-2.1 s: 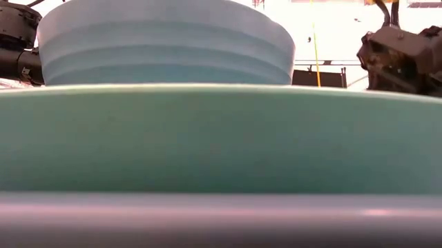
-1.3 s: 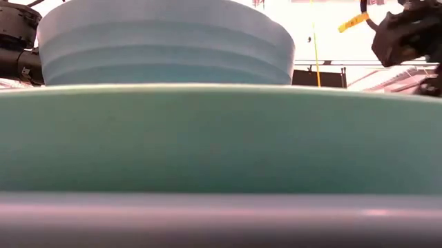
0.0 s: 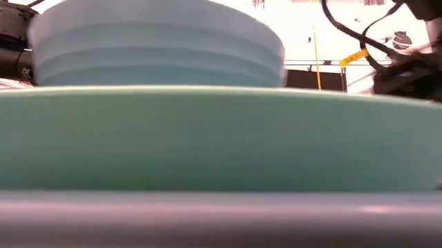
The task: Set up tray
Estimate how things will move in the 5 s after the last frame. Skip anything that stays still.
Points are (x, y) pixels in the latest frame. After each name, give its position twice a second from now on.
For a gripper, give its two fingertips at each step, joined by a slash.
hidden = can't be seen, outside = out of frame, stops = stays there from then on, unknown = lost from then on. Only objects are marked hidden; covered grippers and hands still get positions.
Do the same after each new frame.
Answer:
blue ribbed bowl: (157, 56) (128, 63) (110, 68) stops
green plate: (207, 142) (179, 142) (162, 143) stops
grey tray: (221, 215) (221, 205) (221, 198) stops
robot's right gripper: outside (436, 168)/(436, 168) outside (390, 169)/(390, 169) (430, 148)/(430, 148) (359, 165)/(359, 165) (318, 158)/(318, 158) (338, 164)/(338, 164) (325, 124)/(325, 124) (298, 29)/(298, 29) (279, 74)/(281, 76)

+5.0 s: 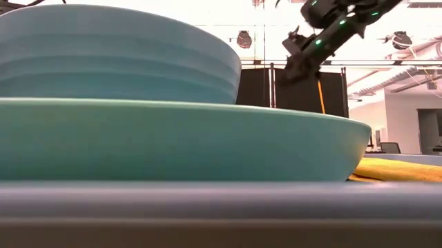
orange plastic fork: hidden hidden hidden hidden hidden hidden hidden hidden hidden (280, 100) (326, 107)
robot's right gripper: (279, 74)/(281, 76) (261, 106)/(269, 109) (271, 128)/(281, 130) (258, 134)/(268, 137) (262, 140)/(272, 142) (260, 145)/(271, 147) (263, 149)/(272, 152) (263, 150)/(264, 150) (259, 139)/(259, 139) (269, 65)/(269, 65) (352, 65)/(352, 65)

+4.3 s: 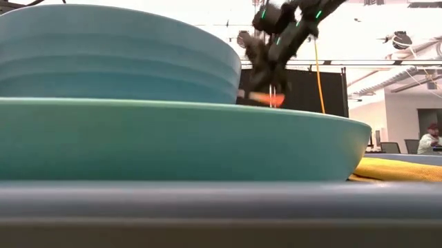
blue ribbed bowl: (112, 67) (112, 67) (112, 67) (112, 67) (112, 67) (112, 67) (114, 67) (120, 67) (126, 66) (131, 66) (143, 66)
green plate: (164, 143) (164, 143) (164, 143) (164, 143) (164, 143) (164, 143) (166, 143) (172, 143) (177, 143) (182, 143) (194, 143)
yellow cloth napkin: (388, 171) (388, 171) (388, 171) (388, 171) (388, 171) (388, 171) (390, 171) (393, 171) (397, 171) (400, 172) (410, 173)
orange plastic fork: (258, 97) (304, 104) (350, 111) (390, 117) (390, 124) (389, 131) (388, 143) (390, 149) (393, 154) (396, 159) hidden
robot's right gripper: (248, 96)/(248, 96) (320, 64)/(320, 65) (385, 80)/(385, 81) (373, 114)/(373, 114) (357, 119)/(357, 119) (357, 127)/(357, 127) (351, 137)/(351, 137) (351, 136)/(353, 139) (352, 135)/(360, 146) (356, 135)/(373, 155) (365, 130)/(382, 149)

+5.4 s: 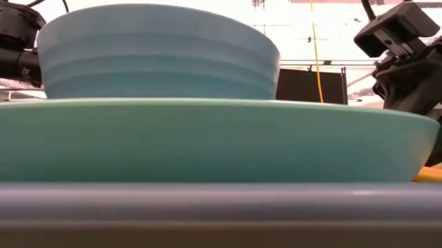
robot's right gripper: (381, 145)/(401, 163) (389, 149)/(409, 167) (378, 130)/(394, 142) (305, 115)/(313, 119) (290, 122)/(297, 124) (287, 137)/(294, 137) (287, 147)/(294, 147) (281, 145)/(289, 146) (282, 146)/(290, 147) (286, 153)/(287, 153) (263, 123)/(263, 123)

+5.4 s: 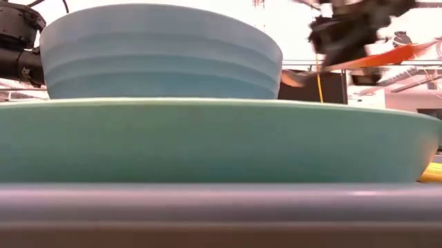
robot's right gripper: (307, 67)/(307, 67) (398, 88)/(398, 88) (437, 127)/(437, 127) (423, 141)/(423, 141) (418, 156)/(418, 156) (415, 160)/(415, 160) (423, 163)/(423, 164) (407, 152)/(418, 159) (386, 117)/(396, 124) (344, 97)/(349, 97) (342, 123)/(348, 123)

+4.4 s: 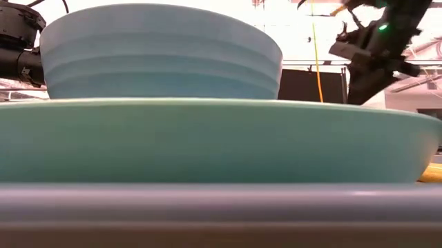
light orange plastic knife: hidden hidden hidden hidden hidden (376, 79) (391, 95) (415, 121) (439, 147) (438, 160) (438, 164)
robot's right gripper: (348, 97)/(354, 98) (339, 117)/(344, 118) (337, 146)/(346, 145) (330, 156)/(337, 155) (318, 149)/(321, 149) (323, 85)/(326, 88) (432, 80)/(439, 85) outside outside outside outside

